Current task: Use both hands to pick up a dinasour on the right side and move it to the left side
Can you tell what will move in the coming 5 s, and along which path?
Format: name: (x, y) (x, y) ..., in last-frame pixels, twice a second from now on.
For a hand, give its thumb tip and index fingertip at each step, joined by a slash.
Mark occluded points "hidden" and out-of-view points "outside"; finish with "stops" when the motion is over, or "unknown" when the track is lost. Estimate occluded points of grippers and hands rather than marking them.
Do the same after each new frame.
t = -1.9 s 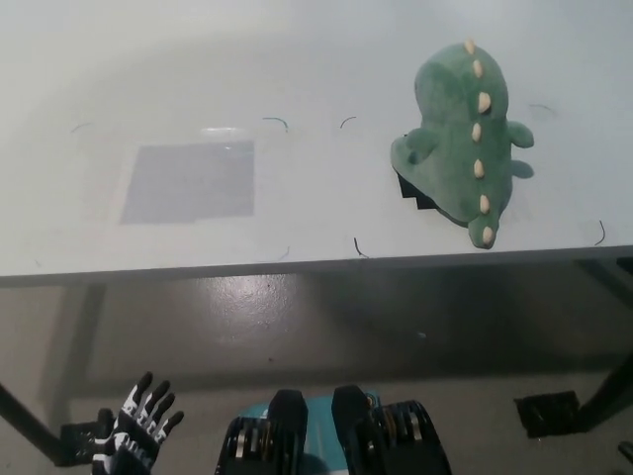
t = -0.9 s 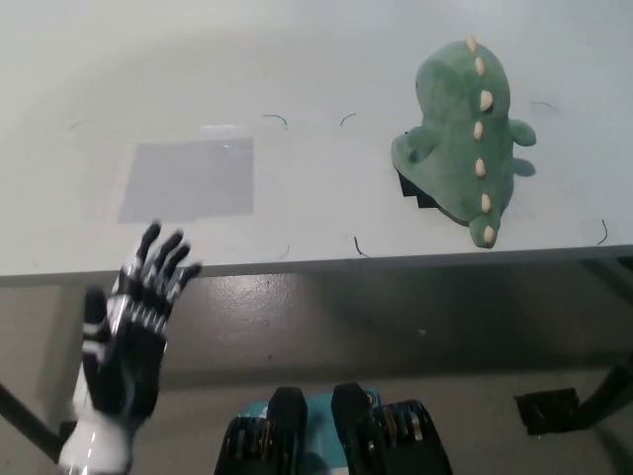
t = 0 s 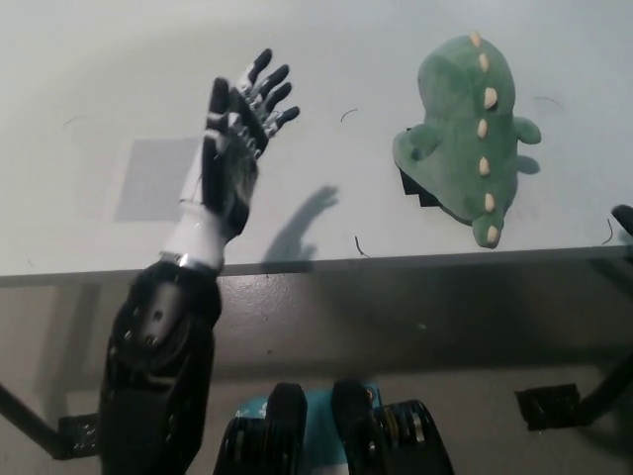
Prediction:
green plush dinosaur: (464, 138) (464, 138) (464, 138) (464, 138) (464, 138) (464, 138) (467, 137) (458, 133) (458, 132) (457, 136) (440, 143)
left robot hand: (221, 81)/(268, 51) (299, 20)/(334, 16) (361, 9)/(380, 26) (387, 36)/(401, 60) (390, 58)/(401, 83) (388, 87)/(394, 114) (394, 102)/(395, 130) (407, 102)/(405, 135) (417, 104)/(413, 138) (418, 108)/(413, 141) (397, 118)/(394, 149)
right robot hand: (615, 210)/(631, 127) (580, 150)/(630, 66) (547, 139)/(608, 55) (523, 161)/(578, 93) (513, 163)/(564, 103) (504, 174)/(553, 121) (494, 183)/(543, 136) (467, 174)/(516, 129) (458, 175)/(511, 128) (449, 183)/(507, 135) (424, 198)/(489, 145)

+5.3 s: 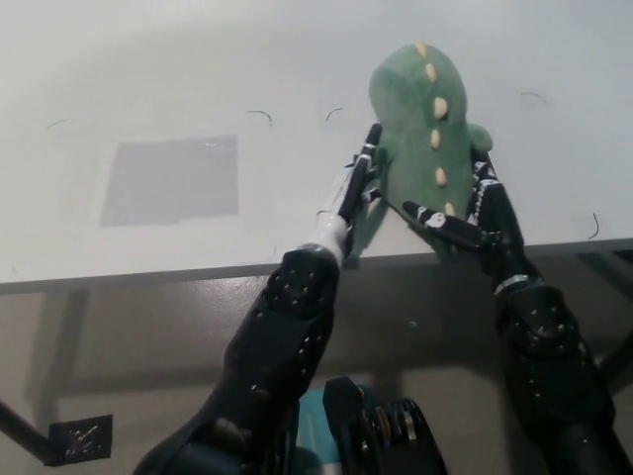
green plush dinosaur: (424, 147) (347, 153) (294, 159) (233, 167) (187, 172) (174, 171) (184, 166) (210, 155) (227, 153) stops
left robot hand: (377, 127)/(377, 156) (293, 145)/(300, 174) (235, 160)/(248, 185) (171, 175)/(190, 200) (123, 183)/(146, 209) (110, 182)/(135, 209) (117, 176)/(139, 201) (122, 167)/(146, 176) (113, 163)/(145, 162) (75, 172)/(107, 165) (41, 214)/(76, 197)
right robot hand: (405, 206)/(475, 147) (331, 218)/(402, 164) (285, 228)/(343, 159) (230, 240)/(286, 169) (190, 248)/(240, 170) (181, 246)/(228, 167) (192, 238)/(239, 160) (226, 226)/(266, 146) (255, 213)/(291, 133) (312, 191)/(350, 104) (399, 198)/(444, 101)

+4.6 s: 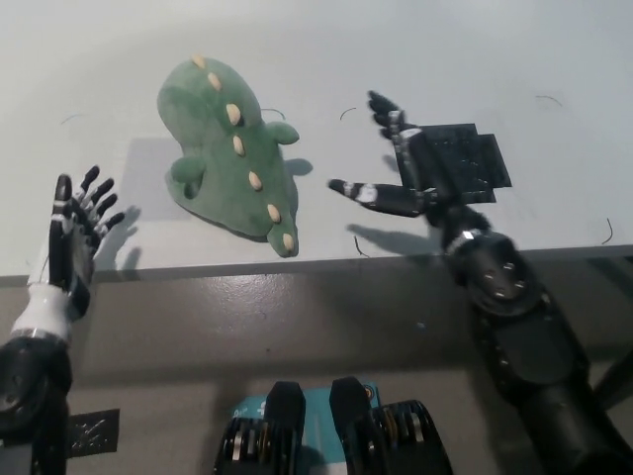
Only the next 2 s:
left robot hand: (64, 178)/(96, 169) (36, 223)/(71, 204) (52, 253)/(91, 221) (91, 295)/(127, 251) (120, 333)/(152, 294)
right robot hand: (331, 184)/(371, 94) (416, 201)/(463, 103) (485, 261)/(539, 157) (518, 326)/(566, 222) (535, 370)/(585, 263)

